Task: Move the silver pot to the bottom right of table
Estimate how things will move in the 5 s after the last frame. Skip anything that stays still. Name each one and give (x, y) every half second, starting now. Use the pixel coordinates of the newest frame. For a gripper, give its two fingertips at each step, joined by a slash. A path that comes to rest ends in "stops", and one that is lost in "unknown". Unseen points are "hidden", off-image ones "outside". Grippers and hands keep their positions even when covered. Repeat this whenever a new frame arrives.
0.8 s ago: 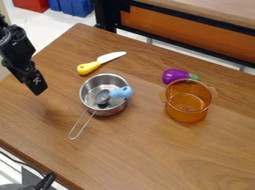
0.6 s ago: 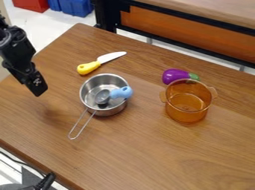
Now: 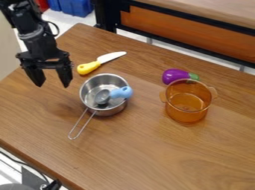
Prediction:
silver pot with wire handle: (104, 96) (103, 96) (103, 96) (102, 96) (102, 96) (101, 99) (105, 103) (118, 110) (143, 126) (175, 147) (191, 157)
gray scoop with blue handle: (113, 95) (113, 95) (111, 93) (110, 92) (108, 91) (107, 93) (112, 98) (124, 109) (149, 129) (180, 152) (196, 162)
black robot gripper: (40, 86)/(66, 86) (52, 97)/(79, 96) (56, 98)/(81, 97) (61, 100)/(84, 99) (66, 101)/(83, 100) (72, 103)/(81, 103) (82, 105)/(86, 105) (97, 106)/(101, 108) (124, 117)/(127, 120) (154, 134)/(157, 137) (168, 141)/(172, 145)

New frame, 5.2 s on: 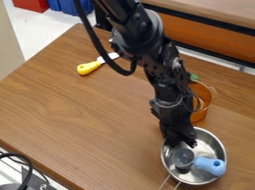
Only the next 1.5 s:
black robot gripper: (169, 142)/(173, 146) (157, 128)/(166, 136) (144, 114)/(160, 126) (131, 100)/(154, 116)

